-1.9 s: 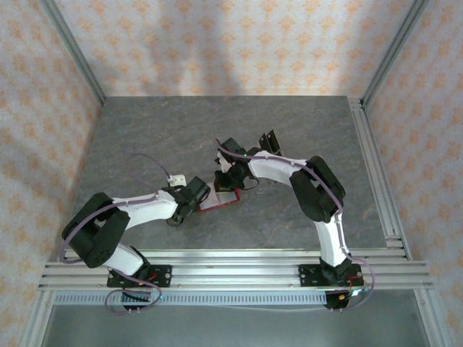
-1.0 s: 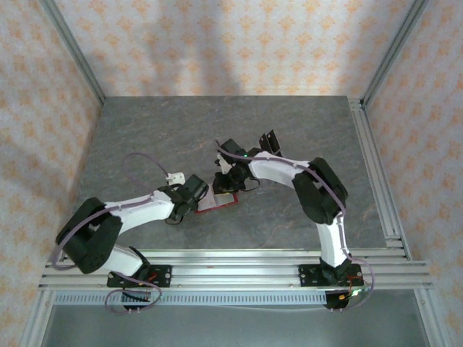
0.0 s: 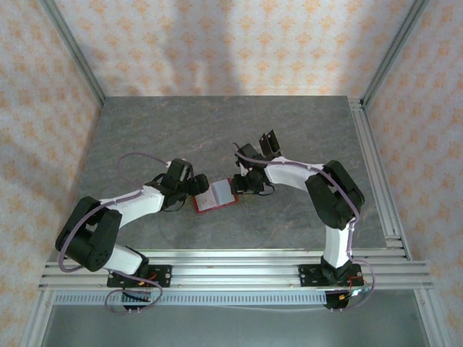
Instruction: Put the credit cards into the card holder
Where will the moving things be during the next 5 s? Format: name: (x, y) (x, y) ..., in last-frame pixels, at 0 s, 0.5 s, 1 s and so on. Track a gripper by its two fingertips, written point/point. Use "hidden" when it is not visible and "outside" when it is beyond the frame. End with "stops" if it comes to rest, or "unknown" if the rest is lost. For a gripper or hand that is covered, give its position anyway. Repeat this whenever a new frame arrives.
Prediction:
red card holder: (215, 196) (219, 195) (224, 194) (225, 194) (224, 193) (224, 193) (224, 193) (231, 193) (240, 196) (243, 198) (245, 196)
robot's left gripper: (187, 189)/(204, 183) (189, 189)/(207, 184) (199, 184)/(217, 179) (224, 172)/(242, 168) (241, 169)/(259, 165) (196, 170)/(215, 164) (196, 187)/(214, 181) (223, 173)/(241, 169) (236, 181)/(254, 179) (237, 188)/(255, 186) (234, 202)/(253, 200)
robot's right gripper: (235, 192)/(243, 192) (237, 192)/(242, 192) (238, 192)/(242, 192) (241, 189)/(249, 189) (255, 190)/(263, 192) (242, 186)/(250, 188) (241, 182)/(250, 183) (248, 181)/(256, 182) (258, 192)/(260, 192) (261, 196)/(263, 197) (256, 204)/(258, 204)

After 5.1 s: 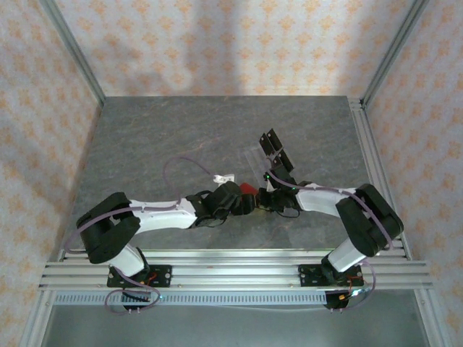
red card holder: (245, 196) (241, 195) (239, 194) (238, 194) (237, 193) (237, 188) (237, 184) (236, 183) (232, 180) (220, 191) (218, 198)
robot's left gripper: (232, 202)/(251, 200) (229, 199)/(247, 197) (228, 192)/(248, 190) (213, 178)/(232, 175) (206, 158)/(226, 154) (215, 162)/(234, 160) (220, 163)/(239, 161) (233, 161)/(250, 159) (203, 159)/(222, 155) (185, 166)/(206, 160) (190, 175)/(210, 170)
robot's right gripper: (256, 204)/(257, 205) (253, 202)/(254, 202) (246, 180)/(247, 180) (251, 172)/(253, 173) (235, 189)/(236, 189) (243, 197)/(244, 197) (242, 188)/(245, 188) (246, 182)/(253, 183) (241, 183)/(247, 183) (229, 192)/(234, 190) (232, 194)/(242, 193)

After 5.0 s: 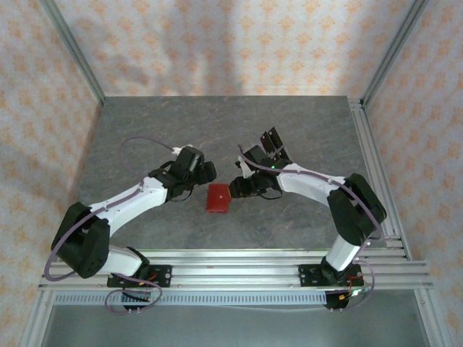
red card holder: (218, 198) (218, 198) (218, 199) (217, 199) (217, 199) (216, 199) (213, 200) (211, 202) (206, 202) (201, 203) (200, 203)
robot's left gripper: (190, 175)/(210, 170) (209, 176)/(227, 171) (213, 183)/(230, 178) (212, 183)/(230, 178) (210, 182)/(227, 177) (210, 183)/(227, 178) (207, 183)/(224, 177) (198, 185)/(216, 178) (189, 183)/(207, 175) (184, 187)/(202, 179) (173, 186)/(192, 175)
robot's right gripper: (232, 194)/(242, 193) (232, 196)/(241, 196) (233, 197)/(242, 197) (241, 194)/(250, 195) (233, 194)/(242, 195) (233, 191)/(244, 193) (229, 194)/(242, 195) (222, 198)/(234, 198) (214, 196)/(227, 196) (211, 200)/(224, 199) (202, 199)/(216, 198)

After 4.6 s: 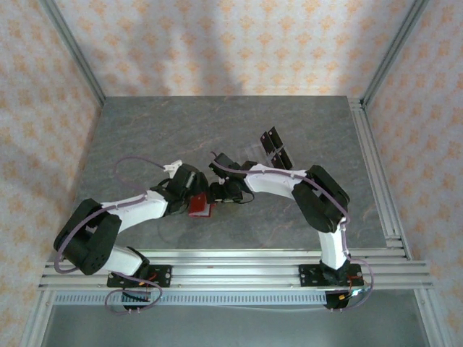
red card holder: (200, 203) (199, 203) (198, 203) (198, 203) (198, 202) (199, 203) (209, 203) (229, 203) (232, 203) stops
robot's left gripper: (184, 188)/(202, 180) (167, 186)/(186, 174) (154, 192)/(174, 180) (153, 194)/(173, 182) (152, 195)/(172, 183) (152, 197)/(172, 185) (156, 200)/(177, 188) (189, 190)/(210, 186) (205, 190)/(225, 191) (207, 195)/(227, 197) (208, 195)/(228, 197)
robot's right gripper: (210, 201)/(224, 200) (201, 197)/(214, 196) (197, 193)/(210, 193) (200, 198)/(213, 196) (203, 201)/(215, 199) (210, 201)/(214, 200) (230, 202)/(230, 202) (247, 197)/(249, 196) (247, 194)/(250, 193) (248, 196)/(252, 195) (243, 192)/(253, 192)

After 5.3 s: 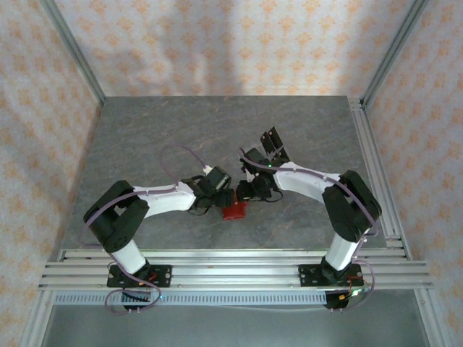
robot's right gripper: (241, 199)/(250, 198) (245, 198)/(250, 198) (246, 196)/(250, 196) (243, 196)/(250, 195) (242, 197)/(247, 197) (245, 198)/(246, 198) (245, 197)/(248, 197) (247, 197)/(247, 197) (242, 197)/(242, 197) (240, 198)/(240, 198) (238, 200)/(238, 200)

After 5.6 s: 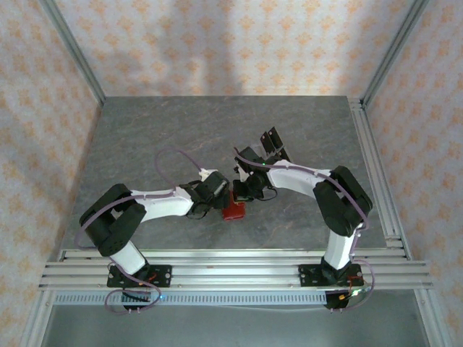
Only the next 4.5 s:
robot's left gripper: (206, 196)/(224, 197) (206, 196)/(224, 197) (206, 197)/(224, 197) (206, 196)/(224, 197) (206, 197)/(224, 197) (206, 196)/(224, 197) (206, 196)/(224, 197) (206, 196)/(224, 197) (205, 196)/(224, 197) (201, 185)/(224, 186)
robot's right gripper: (236, 200)/(236, 200) (235, 200)/(235, 200) (234, 201)/(234, 201) (235, 201)/(235, 201) (234, 202)/(234, 202) (235, 203)/(235, 203) (235, 204)/(235, 204) (236, 204)/(236, 204) (233, 203)/(244, 203) (241, 189)/(265, 189)

